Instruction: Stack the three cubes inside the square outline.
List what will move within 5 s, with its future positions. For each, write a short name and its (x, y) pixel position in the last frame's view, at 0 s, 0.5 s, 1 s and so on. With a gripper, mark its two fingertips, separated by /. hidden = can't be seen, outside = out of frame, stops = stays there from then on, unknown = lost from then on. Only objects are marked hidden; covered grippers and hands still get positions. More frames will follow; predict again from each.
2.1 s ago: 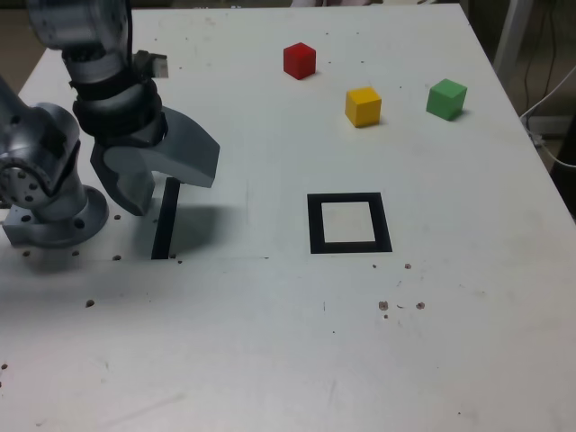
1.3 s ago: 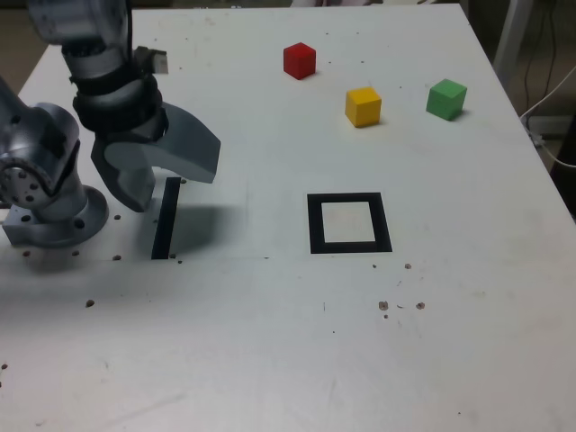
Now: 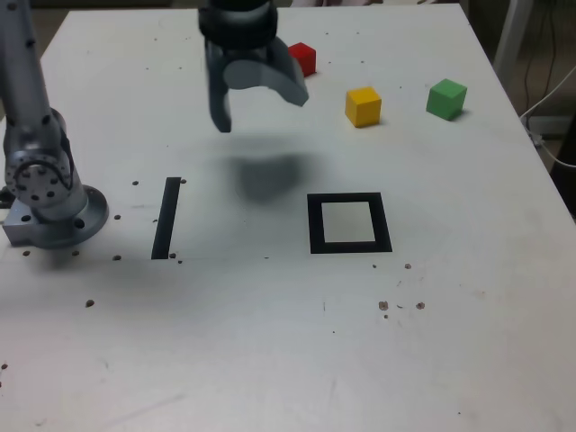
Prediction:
red cube: (300, 61) (300, 61) (300, 61) (300, 61) (300, 61) (298, 62) (293, 63) (292, 65) (306, 65) (329, 123) (336, 167)
gripper: (299, 119)/(230, 120) (306, 73)/(248, 81) (309, 61)/(259, 70) (321, 63)/(274, 72) (325, 64)/(283, 72) (304, 74)/(286, 77) (303, 74)/(287, 77) (304, 73)/(288, 76) (319, 78)/(298, 79) (343, 139)/(318, 138) (353, 187)/(326, 186)

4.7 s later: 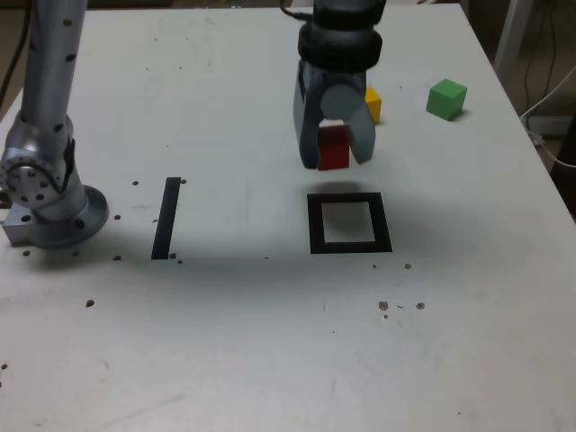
red cube: (332, 148) (338, 180) (343, 206) (341, 212) stops
yellow cube: (363, 106) (363, 106) (363, 106) (363, 106) (363, 106) (363, 106) (363, 106) (363, 106) (362, 107) (357, 106) (352, 101)
gripper: (347, 164)/(321, 163) (353, 201)/(326, 199) (362, 229)/(334, 226) (389, 237)/(331, 232) (393, 225)/(316, 221) (391, 133)/(320, 138) (399, 94)/(338, 98) (377, 117)/(344, 116) (361, 116)/(344, 115) (362, 116)/(345, 116) (358, 107)/(338, 105)

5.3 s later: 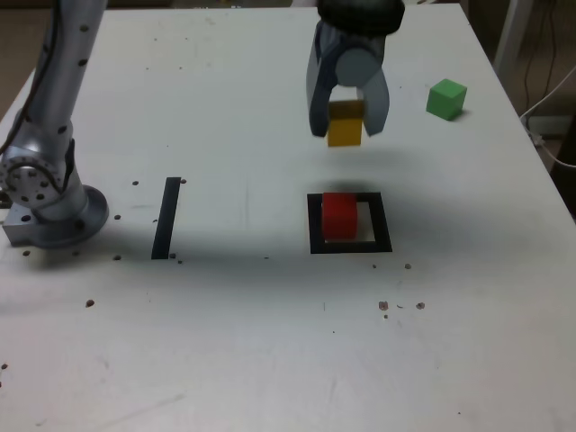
yellow cube: (345, 123) (344, 154) (343, 177) (342, 188) stops
gripper: (353, 136)/(330, 134) (353, 178)/(329, 175) (352, 191)/(327, 188) (384, 205)/(326, 196) (397, 208)/(320, 196) (377, 132)/(304, 125) (423, 119)/(354, 104) (475, 88)/(406, 84) (478, 80)/(413, 69) (480, 105)/(418, 88) (464, 130)/(422, 115)

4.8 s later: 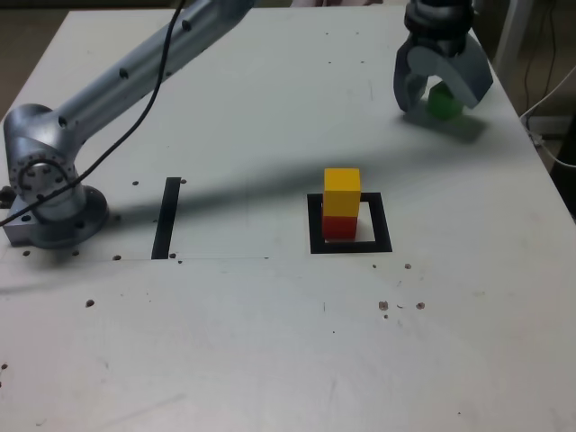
green cube: (446, 99) (442, 101) (438, 102) (435, 93) (425, 52) (377, 49) (339, 74) (336, 118) (339, 145) (338, 157) (337, 165)
gripper: (478, 125)/(420, 106) (447, 125)/(424, 117) (448, 127)/(427, 119) (447, 125)/(425, 116) (443, 73)/(420, 68) (389, 73)/(362, 69) (354, 111)/(323, 107) (355, 155)/(324, 153) (357, 182)/(327, 180) (357, 193)/(326, 191) (401, 203)/(316, 196)

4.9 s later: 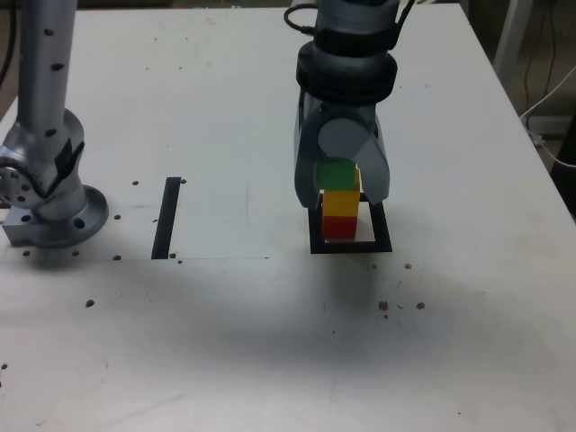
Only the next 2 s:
gripper: (401, 202)/(317, 195) (406, 196)/(317, 190) (342, 151)/(253, 149) (254, 162)/(168, 160) (203, 196)/(122, 194)

